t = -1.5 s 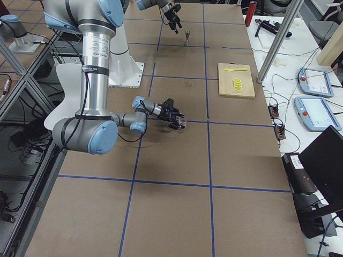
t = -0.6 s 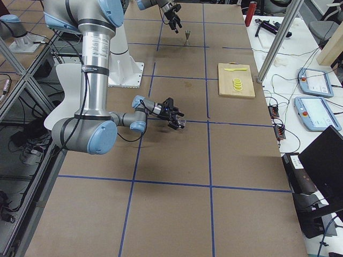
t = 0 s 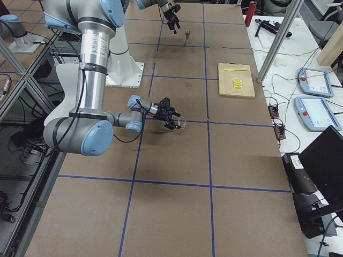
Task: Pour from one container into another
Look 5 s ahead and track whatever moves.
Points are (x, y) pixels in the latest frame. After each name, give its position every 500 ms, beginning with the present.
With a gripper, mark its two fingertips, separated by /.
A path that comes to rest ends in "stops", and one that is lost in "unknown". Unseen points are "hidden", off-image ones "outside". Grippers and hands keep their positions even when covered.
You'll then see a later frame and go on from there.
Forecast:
robot's left gripper: (180, 31)/(176, 36) (177, 29)/(173, 34) (177, 27)/(173, 32) (178, 26)/(173, 31) (183, 23)/(178, 28) (189, 21)/(184, 27) (195, 21)/(190, 27) (207, 19)/(202, 25) (216, 11)/(211, 17) outside/(213, 5) outside/(203, 4)
robot's right gripper: (181, 117)/(181, 128) (173, 120)/(173, 132) (164, 115)/(165, 126) (155, 111)/(157, 123) (152, 108)/(153, 120) (154, 106)/(154, 118) (160, 106)/(161, 119) (176, 105)/(179, 117) (191, 113)/(197, 126) (195, 126)/(200, 142) (191, 138)/(195, 155)

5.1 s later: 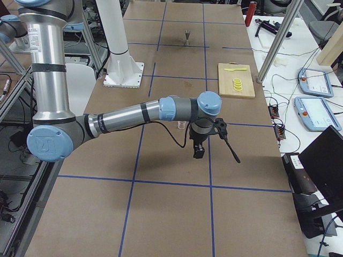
robot's left gripper: outside/(201, 4) (200, 1)/(197, 5) stops
robot's right gripper: (191, 140)/(195, 157) (193, 146)/(196, 164) (196, 161)/(197, 180) (198, 166)/(199, 185) (199, 165)/(199, 185) (200, 166)/(200, 185) stops

